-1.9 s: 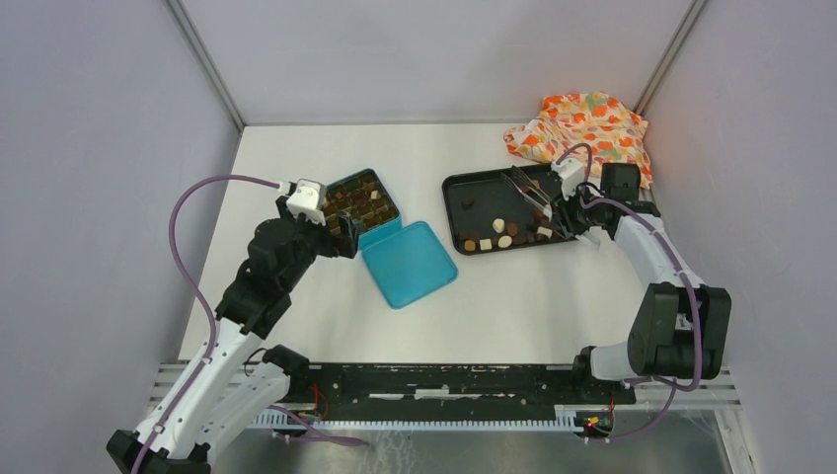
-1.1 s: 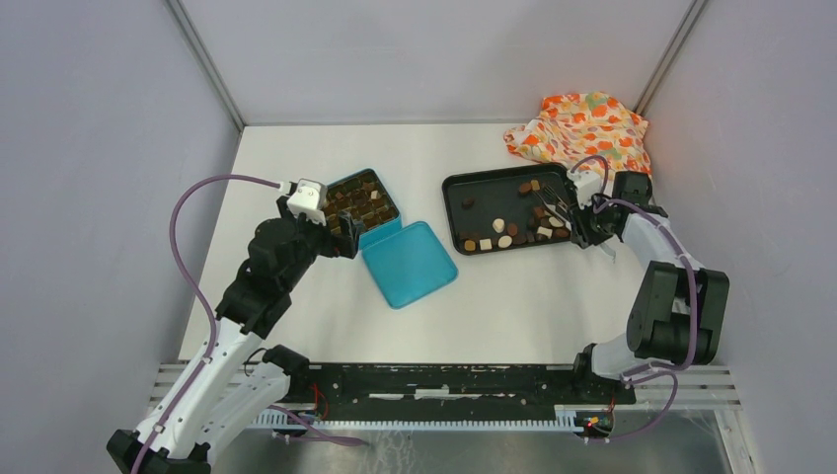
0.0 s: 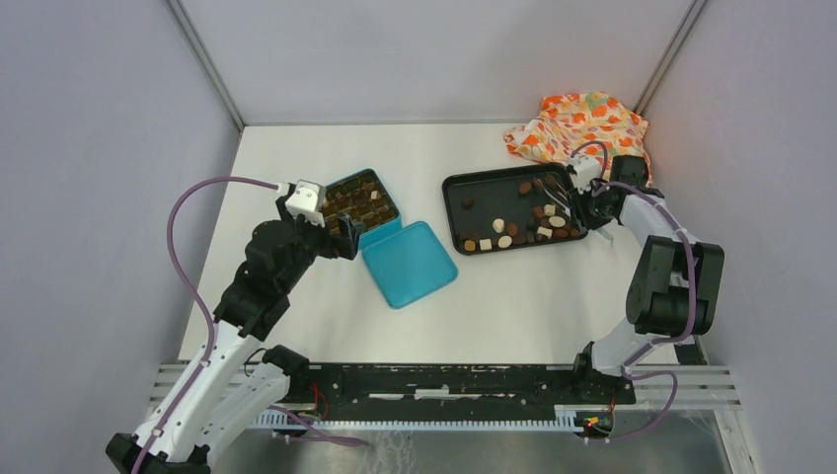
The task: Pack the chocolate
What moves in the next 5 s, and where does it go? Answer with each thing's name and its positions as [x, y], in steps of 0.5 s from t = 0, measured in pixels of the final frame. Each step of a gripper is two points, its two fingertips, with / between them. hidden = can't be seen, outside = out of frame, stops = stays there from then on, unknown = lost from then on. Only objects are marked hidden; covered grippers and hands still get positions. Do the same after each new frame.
metal tongs: [575, 208] [575, 207] [574, 206] [567, 201] [514, 195] [433, 191] [403, 198] [390, 201] [388, 200] [393, 199] [430, 199]
caramel-brown chocolate: [538, 183] [539, 183] [539, 180] [530, 167] [466, 167] [377, 180] [351, 192] [340, 196] stops
robot's right gripper: [572, 225]/[583, 219] [571, 224]/[582, 219] [574, 223]/[582, 219] [566, 219]/[574, 214] [519, 215]/[524, 208] [442, 205]/[445, 197] [401, 210]/[403, 201] [401, 212]/[403, 203] [398, 214]/[401, 203] [399, 213]/[401, 202] [430, 208]/[434, 196]

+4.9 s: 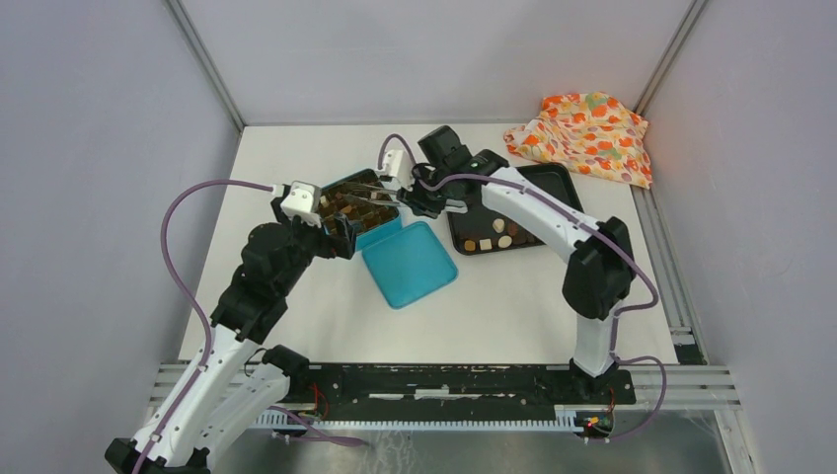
metal tongs: [404, 199] [496, 200] [551, 206] [569, 217] [566, 227] [563, 225] [558, 216] [555, 210] [546, 206] [518, 197] [448, 185]
brown oval chocolate: hidden hidden [524, 189] [524, 189] [524, 189] [524, 188] [522, 185] [522, 183] [511, 180] [473, 171] [394, 169]
robot's right gripper: [416, 211]/[419, 199] [501, 214]/[508, 205] [554, 221]/[564, 215] [565, 233]/[576, 228] [562, 242]/[573, 237] [562, 241]/[572, 237] [557, 231]/[567, 225] [554, 223]/[564, 218] [557, 222]/[565, 217] [530, 214]/[537, 208] [456, 193]/[460, 184]

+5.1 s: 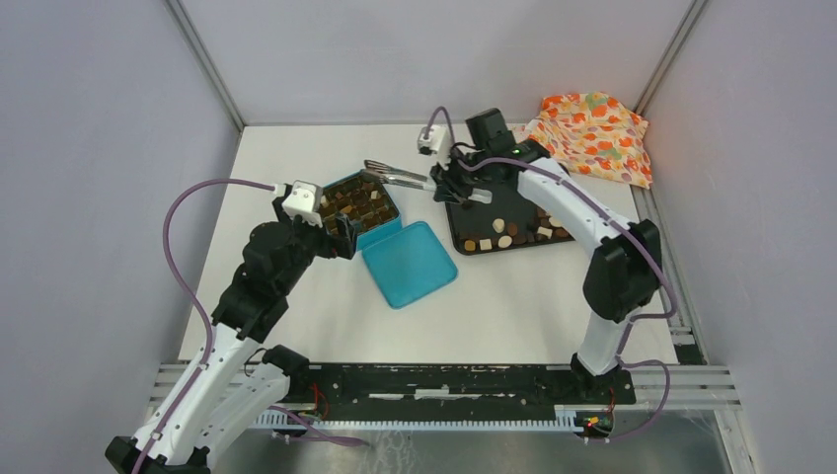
metal tongs: [426, 182] [376, 207] [373, 209] [373, 210] [373, 210] [422, 207] [481, 204] [526, 204] [523, 212] [519, 217] [517, 217]
brown oval chocolate: [370, 169] [325, 205] stops
robot's right gripper: [435, 197]/[437, 188] [383, 219]/[385, 209] [384, 220]/[386, 211] [385, 220]/[387, 211] [385, 221]/[387, 210] [397, 217]/[399, 207] [476, 217]/[480, 207] [528, 218]/[534, 210] [523, 234]/[530, 226] [522, 235]/[530, 225] [515, 234]/[523, 224]

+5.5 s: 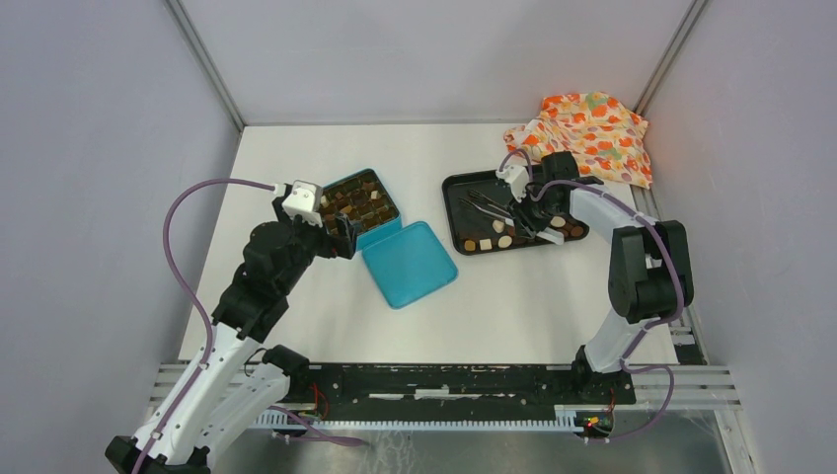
metal tongs: [514, 217] [490, 205] [462, 192] [436, 190] [427, 201] [426, 202] [429, 203] [434, 204] [438, 206] [509, 214] [538, 230]
dark chocolate: [468, 198] [442, 189] [411, 178] [384, 182] [377, 196] [377, 199] stops
robot's right gripper: [516, 233]/[523, 224] [517, 224]/[523, 215] [497, 196]/[502, 186] [442, 205]/[445, 194] [438, 214]/[441, 204] [436, 216]/[439, 206] [436, 214]/[440, 202] [436, 214]/[440, 202] [447, 218]/[451, 205] [520, 224]/[528, 213] [545, 253]/[554, 244]

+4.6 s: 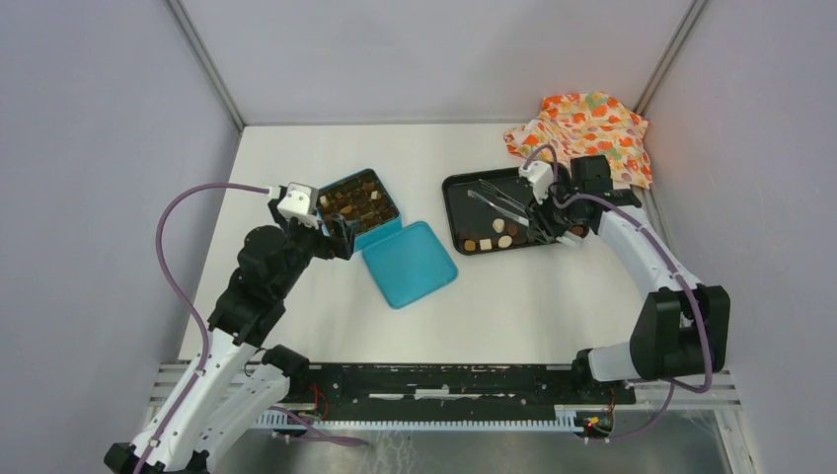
metal tongs: [524, 216] [541, 233] [546, 239] [547, 241] [544, 235] [542, 229] [529, 214] [475, 193] [435, 188] [425, 196] [415, 204]
white oval chocolate: [498, 225] [498, 225] [498, 225] [499, 224] [500, 217] [500, 211] [482, 195] [423, 177] [381, 178] [373, 190] [365, 202]
robot's right gripper: [528, 232]/[536, 223] [545, 254]/[554, 245] [546, 256]/[555, 247] [547, 259]/[555, 250] [548, 251]/[556, 243] [544, 244]/[551, 237] [539, 231]/[545, 224] [481, 200]/[485, 191] [426, 212]/[428, 202] stops

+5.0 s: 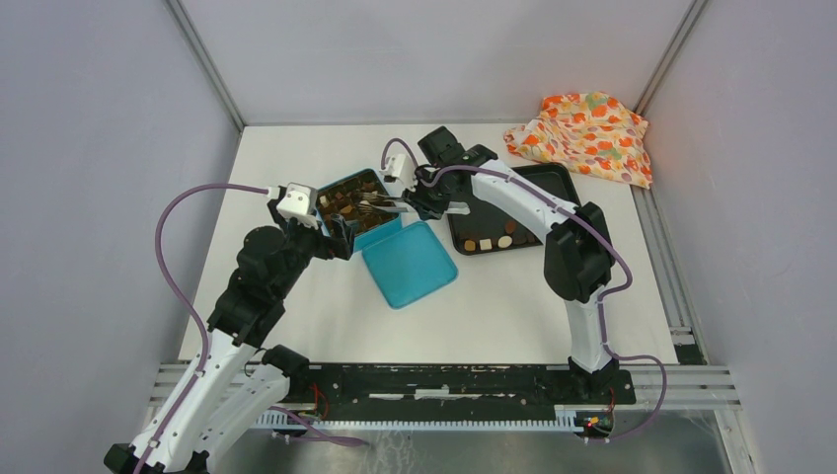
metal tongs: [415, 204] [417, 207] [425, 210] [438, 214] [485, 215] [531, 216] [578, 216] [585, 224] [588, 231] [587, 237] [585, 240]
robot's right gripper: [422, 217]/[425, 207] [422, 219]/[425, 207] [426, 219]/[429, 207] [449, 226]/[452, 214] [501, 228]/[507, 217] [543, 230]/[552, 222] [575, 233]/[587, 227] [585, 239]/[598, 232] [586, 247]/[597, 240] [584, 252]/[596, 246] [583, 255]/[594, 249]

